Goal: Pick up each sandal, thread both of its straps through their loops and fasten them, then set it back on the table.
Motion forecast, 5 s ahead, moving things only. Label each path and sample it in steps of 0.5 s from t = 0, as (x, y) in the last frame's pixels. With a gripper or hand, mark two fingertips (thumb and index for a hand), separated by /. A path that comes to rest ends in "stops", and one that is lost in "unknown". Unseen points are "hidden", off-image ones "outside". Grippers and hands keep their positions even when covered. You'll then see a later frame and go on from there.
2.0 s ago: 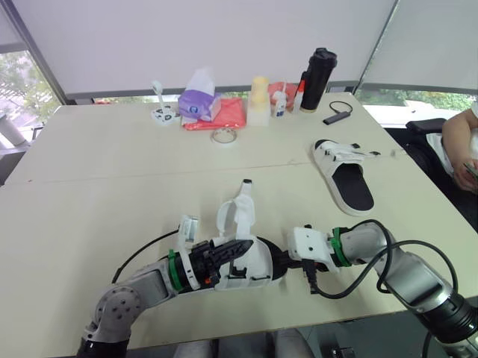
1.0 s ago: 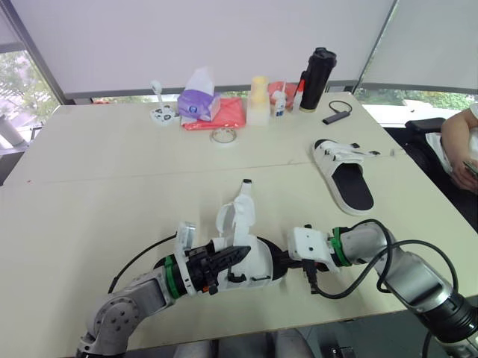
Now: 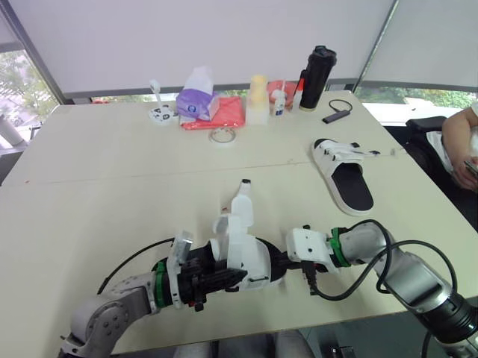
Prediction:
left gripper: (247, 273)/(245, 271) (235, 304)/(232, 286) (220, 334)/(219, 298) (229, 336)/(226, 298) (238, 329)/(229, 294) (242, 323)/(230, 290) (239, 330)/(229, 295) (246, 317)/(240, 297) (235, 313)/(237, 305) (236, 285)/(240, 277) (247, 259)/(245, 251)

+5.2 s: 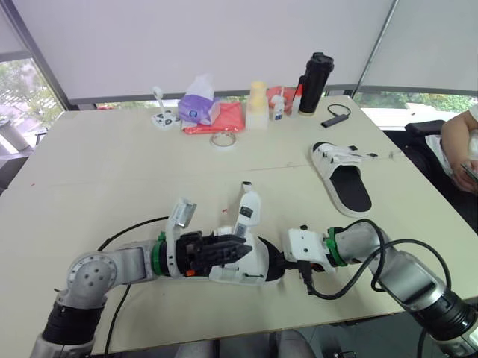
left gripper: (252, 248)/(246, 240) (233, 226)/(225, 217) (228, 213)/(218, 200) (236, 218)/(231, 203) (247, 224)/(243, 211) (252, 224)/(249, 215) (254, 223)/(252, 219) (249, 202)/(246, 201) (242, 209)/(240, 208) (235, 216)/(233, 216) (230, 224)/(227, 224)

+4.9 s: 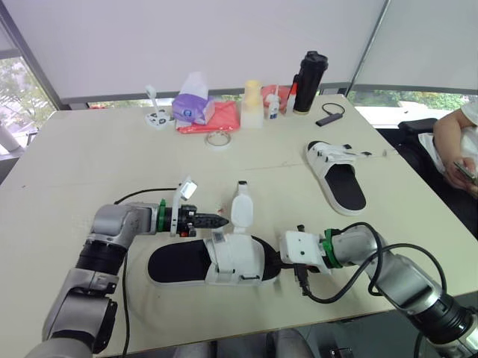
left gripper: (229, 222)/(227, 222) (231, 232)/(229, 233) (229, 223)/(226, 225) (232, 197)/(227, 201) (236, 189)/(229, 197) (240, 181)/(230, 194) (250, 187)/(239, 202) (257, 186)/(246, 200) (254, 186)/(248, 192) (255, 197)/(254, 200) (264, 225)/(264, 230)

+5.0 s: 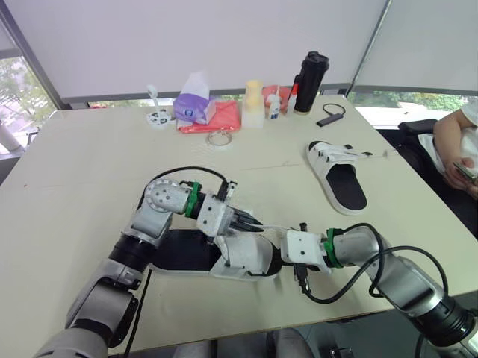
left gripper: (264, 225)/(264, 230) (263, 207)/(258, 213) (266, 210)/(257, 217) (264, 252)/(258, 256) (265, 258)/(243, 280) (260, 184)/(249, 223) (215, 211)/(214, 221) (160, 268)/(167, 238) (187, 286)/(189, 253) (215, 304)/(211, 268) (210, 290)/(206, 259)
right gripper: (268, 257)/(271, 262) (269, 256)/(272, 261) (269, 255)/(272, 260) (269, 254)/(272, 260) (269, 254)/(272, 260) (268, 253)/(271, 258) (264, 249)/(267, 255) (259, 245)/(262, 251) (264, 245)/(267, 251) (269, 245)/(272, 251) (268, 247)/(271, 253)
human hand: (471, 162)/(474, 183) (471, 162)/(474, 184) (471, 162)/(474, 183) (471, 162)/(474, 183) (472, 163)/(474, 183) (470, 163)/(471, 183) (466, 158)/(468, 179) (462, 153)/(465, 174) (468, 159)/(470, 178) (475, 166)/(476, 182) (472, 162)/(476, 179)

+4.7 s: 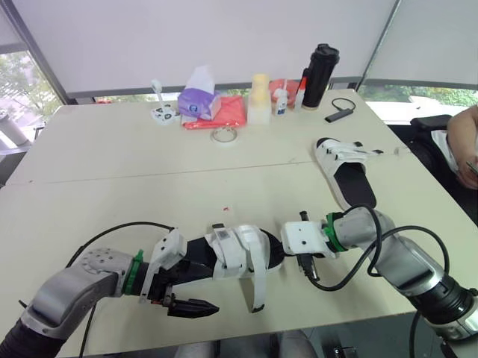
white and black sandal: (221, 255) (216, 254) (215, 252) (217, 249) (218, 246) (219, 244) (218, 240) stops
left gripper: (220, 309)/(214, 272) (210, 292)/(206, 260) (225, 321)/(223, 285) (245, 309)/(239, 292) (264, 297)/(254, 299) (264, 283)/(257, 287) (261, 246)/(257, 248) (264, 233)/(260, 235) (263, 243)/(260, 243) (261, 244)/(257, 244) (258, 245)/(254, 246)
right gripper: (270, 246)/(273, 252) (266, 247)/(269, 253) (266, 249)/(269, 255) (266, 250)/(269, 256) (266, 252)/(269, 258) stops
human hand: (476, 166)/(477, 182) (471, 161)/(475, 179) (471, 162)/(475, 180) (471, 163)/(475, 180) (471, 163)/(476, 181) (472, 163)/(476, 181) (470, 161)/(474, 180) stops

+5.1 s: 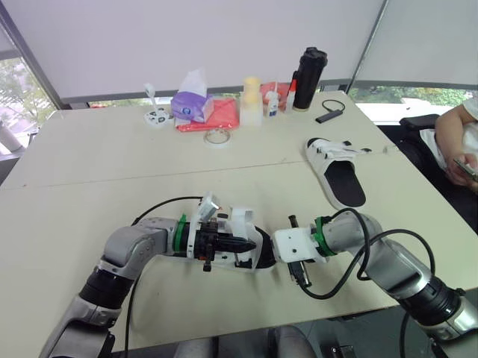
left gripper: (257, 245)/(253, 246) (255, 250)/(251, 250) (252, 250)/(249, 251) (250, 249)/(247, 249) (254, 241)/(250, 242) (258, 241)/(255, 242) (251, 246)/(248, 246) (249, 252)/(246, 252) (247, 253)/(243, 251) (245, 233)/(238, 220) (243, 226)/(235, 211)

